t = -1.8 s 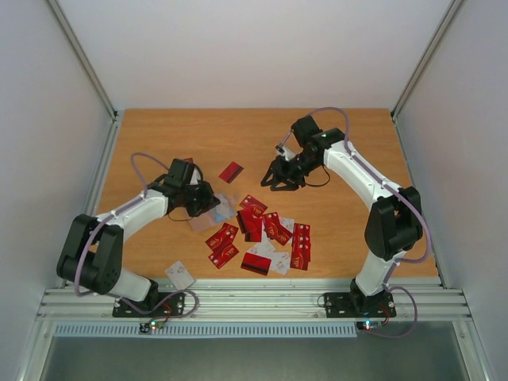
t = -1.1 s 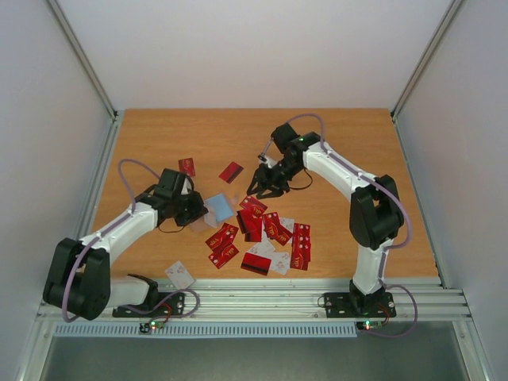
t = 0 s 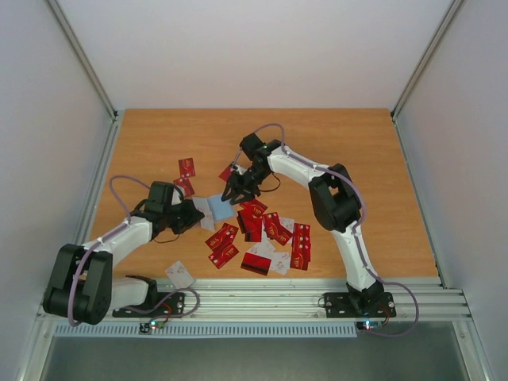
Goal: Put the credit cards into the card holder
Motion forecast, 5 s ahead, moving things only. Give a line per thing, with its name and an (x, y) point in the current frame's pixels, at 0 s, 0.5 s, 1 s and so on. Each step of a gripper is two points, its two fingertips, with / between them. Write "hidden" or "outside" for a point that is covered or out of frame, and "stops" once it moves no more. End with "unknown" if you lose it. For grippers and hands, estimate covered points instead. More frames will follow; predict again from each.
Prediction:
white patterned card: (204, 214) (203, 214) (203, 211) (205, 208) (207, 206) (207, 203) (207, 202) (210, 202) (212, 201) (214, 200) (220, 200)
robot's left gripper: (202, 215)/(202, 215) (202, 214)/(202, 214) (203, 211)/(203, 211) (204, 206)/(204, 206) (207, 204)/(207, 204) (206, 199)/(206, 199) (209, 199)/(209, 199) (211, 198)/(211, 198) (212, 197)/(212, 197) (214, 197)/(214, 197) (221, 197)/(221, 197)
robot's right gripper: (223, 200)/(231, 204) (226, 207)/(234, 210) (228, 211)/(236, 213) stops

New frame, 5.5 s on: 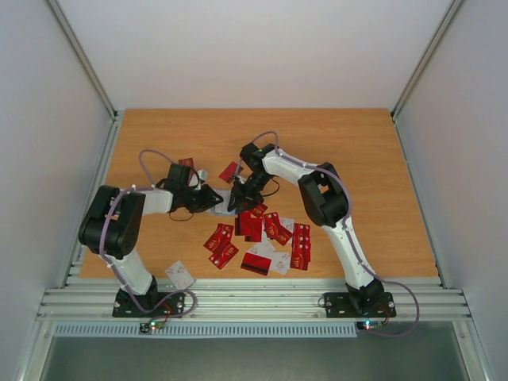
robot's right gripper: (229, 211)/(237, 214) (229, 211)/(237, 214) (230, 209)/(238, 211) (228, 199)/(238, 202) (225, 193)/(234, 197) (226, 192)/(235, 197) (226, 196)/(235, 201) (226, 197)/(234, 202) (224, 197)/(233, 202) stops

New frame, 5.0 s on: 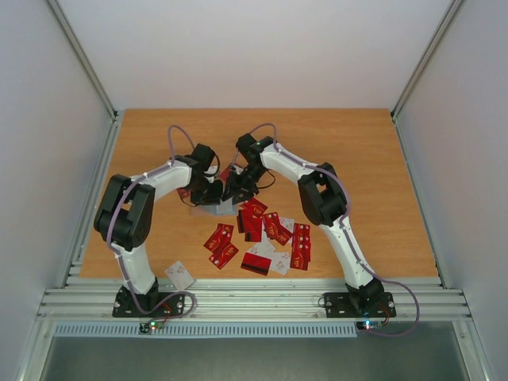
white patterned card: (225, 202) (221, 202) (207, 200) (204, 202) stops
robot's left gripper: (218, 203)/(218, 203) (212, 192)/(212, 192) (195, 193)/(196, 193) (186, 203)/(186, 203) (179, 212)/(185, 209) (162, 244)/(178, 236) (162, 269)/(183, 252) (163, 280)/(184, 261) (167, 287)/(186, 269) (168, 286)/(188, 268) (176, 281)/(190, 266)
robot's right gripper: (223, 201)/(232, 204) (219, 200)/(227, 203) (208, 193)/(216, 196) (199, 201)/(207, 204) (201, 198)/(210, 201) (221, 212)/(231, 213) (232, 224)/(242, 225) (233, 224)/(243, 224) (244, 225)/(253, 226) stops

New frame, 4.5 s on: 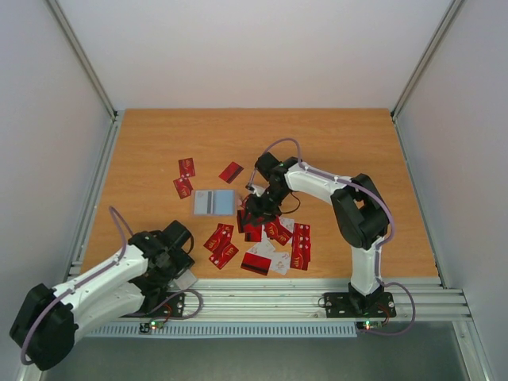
white patterned card: (183, 277) (184, 276) (184, 276) (183, 275) (184, 274) (186, 272) (198, 269) (220, 267) stops
red VIP card: (224, 255) (224, 255) (224, 255) (224, 255) (224, 255) (224, 255) (227, 253) (233, 249) stops
robot's left gripper: (168, 286)/(188, 268) (176, 281)/(190, 267) (175, 281)/(185, 270) (175, 273)/(184, 264) (164, 276)/(180, 262) (172, 272)/(185, 262) (182, 269)/(195, 260) (213, 260)/(224, 251) (197, 263)/(210, 255) (201, 265)/(212, 263) (205, 267)/(215, 266)
robot's right gripper: (243, 224)/(252, 226) (244, 224)/(253, 226) (244, 224)/(253, 226) (240, 225)/(248, 227) (224, 240)/(233, 240) (233, 245)/(243, 245) (243, 249)/(253, 250) (245, 253)/(255, 257) (234, 261)/(244, 265) (230, 281)/(241, 286) (216, 279)/(226, 285)

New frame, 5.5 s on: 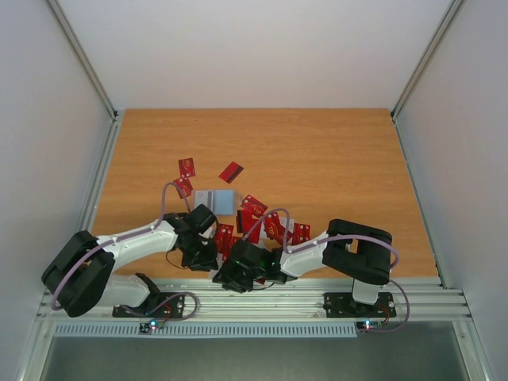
white patterned card: (218, 267) (219, 266) (221, 265) hidden (254, 210) (249, 190) (239, 164) (225, 174) (210, 184) (201, 192) (205, 196)
robot's left gripper: (211, 269)/(218, 268) (212, 270)/(219, 269) (213, 270)/(219, 269) (210, 264)/(222, 262) (199, 227)/(221, 225) (212, 187)/(227, 182) (230, 164)/(235, 157) (234, 151)/(234, 150) (210, 168)/(210, 168) (201, 193)/(201, 193) (206, 194)/(206, 194)
robot's right gripper: (214, 279)/(223, 284) (215, 276)/(222, 279) (220, 276)/(222, 277) (231, 273)/(231, 273) (245, 246)/(245, 246) (255, 194)/(255, 194) (243, 176)/(243, 176) (238, 166)/(239, 169) (244, 166)/(255, 173) (242, 185)/(255, 191) (225, 190)/(237, 194)

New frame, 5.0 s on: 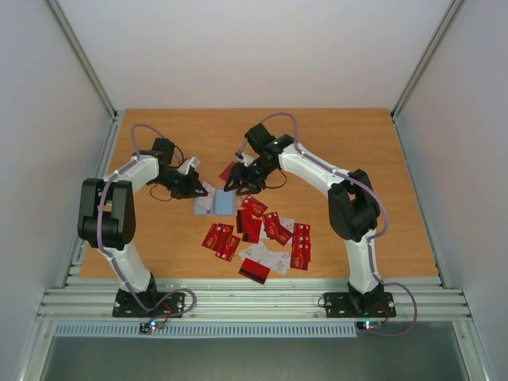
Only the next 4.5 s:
white patterned card: (205, 196) (206, 198) (206, 199) (206, 201) (208, 200) (210, 200) stops
robot's left gripper: (206, 194)/(206, 194) (207, 196)/(207, 196) (206, 197)/(207, 197) (207, 199)/(207, 199) (209, 199)/(209, 199) stops
robot's right gripper: (225, 190)/(237, 194) (217, 189)/(224, 191) (225, 198)/(228, 198) (234, 202)/(234, 202) stops

